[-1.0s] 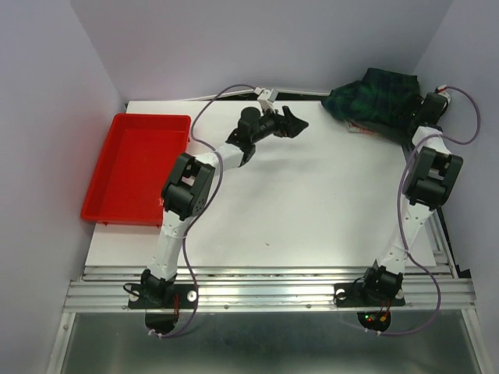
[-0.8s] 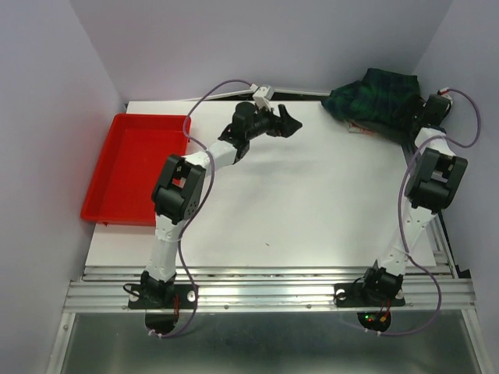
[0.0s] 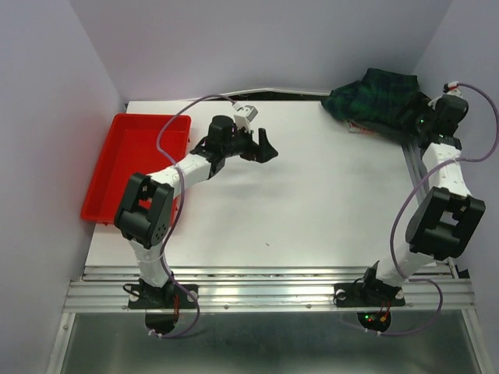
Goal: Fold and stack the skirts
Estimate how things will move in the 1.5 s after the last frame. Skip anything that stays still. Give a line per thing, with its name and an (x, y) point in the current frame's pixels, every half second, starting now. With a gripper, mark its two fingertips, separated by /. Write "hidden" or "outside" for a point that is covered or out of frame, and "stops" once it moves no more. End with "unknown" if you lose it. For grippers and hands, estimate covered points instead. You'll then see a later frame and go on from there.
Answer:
robot's left gripper: (261, 148)/(278, 153) (263, 158)/(278, 161) (259, 161)/(274, 162) (246, 148)/(265, 152)
robot's right gripper: (393, 110)/(410, 122) (399, 83)/(399, 83) (397, 88)/(397, 89) (373, 91)/(393, 101)

